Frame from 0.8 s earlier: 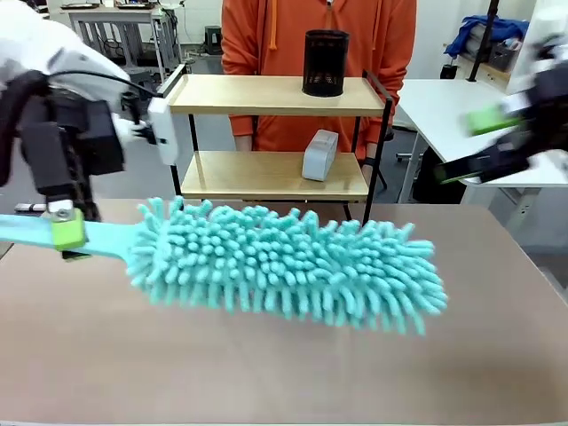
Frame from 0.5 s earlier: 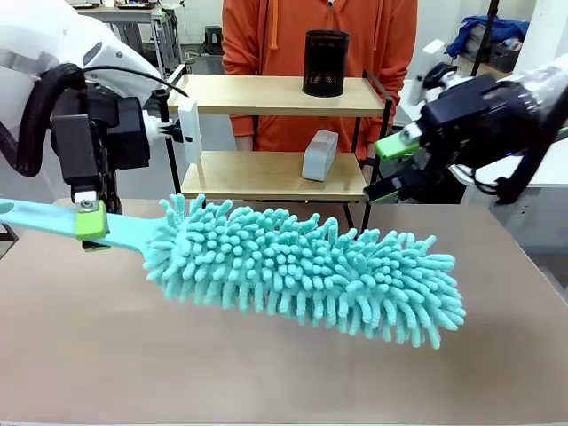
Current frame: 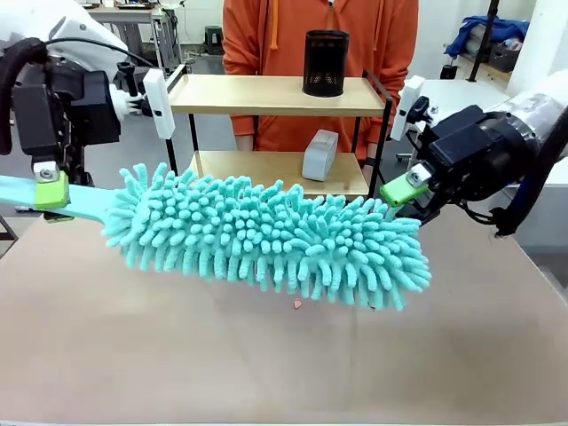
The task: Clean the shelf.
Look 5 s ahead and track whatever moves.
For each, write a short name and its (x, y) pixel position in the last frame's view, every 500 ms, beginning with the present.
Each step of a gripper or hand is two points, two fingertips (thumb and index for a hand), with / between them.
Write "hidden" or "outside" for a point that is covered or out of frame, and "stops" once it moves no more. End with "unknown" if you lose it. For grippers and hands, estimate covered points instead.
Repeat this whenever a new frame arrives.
turquoise microfiber duster: (231, 232) (233, 224) (235, 217) (236, 217) (239, 218) (241, 220) (272, 208) (383, 120) (515, 15) (539, 66) (523, 143)
robot's left gripper: (53, 214)/(59, 223) (63, 204)/(68, 212) (67, 205)/(72, 213) (69, 199)/(74, 208) (67, 199)/(72, 208) (66, 160)/(95, 218) (88, 137)/(102, 184) (48, 85)/(69, 146) (28, 68)/(56, 129) (22, 62)/(52, 124) (22, 62)/(52, 124)
robot's right gripper: (368, 241)/(384, 198) (360, 257)/(379, 216) (347, 252)/(359, 219) (342, 250)/(348, 232) (340, 248)/(342, 240) (341, 249)/(343, 241) (365, 233)/(368, 224) (502, 184)/(515, 170) outside outside (559, 166)/(562, 157)

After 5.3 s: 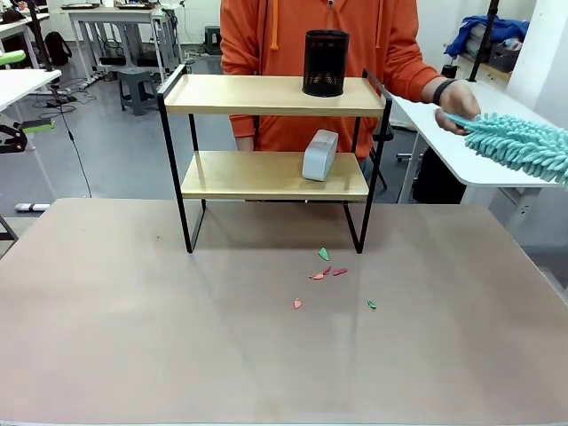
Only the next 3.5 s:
turquoise microfiber duster: (523, 146) (522, 146) (521, 146) (478, 109) (405, 49) (374, 23) (369, 21) (365, 18)
hand on the right: (471, 116)/(463, 132) (471, 116)/(460, 130) (471, 116)/(457, 128) outside outside outside outside (351, 68)/(346, 75)
robot's left gripper: (22, 62)/(52, 124) (22, 62)/(52, 124) (22, 62)/(52, 124) (22, 62)/(52, 124) (27, 65)/(56, 127) (139, 161)/(140, 211) stops
robot's right gripper: (563, 165)/(566, 156) (563, 164)/(566, 155) (559, 175)/(566, 149) (559, 191)/outside (552, 192)/outside (463, 181)/(480, 125) (490, 174)/(510, 118) (488, 175)/(508, 119)

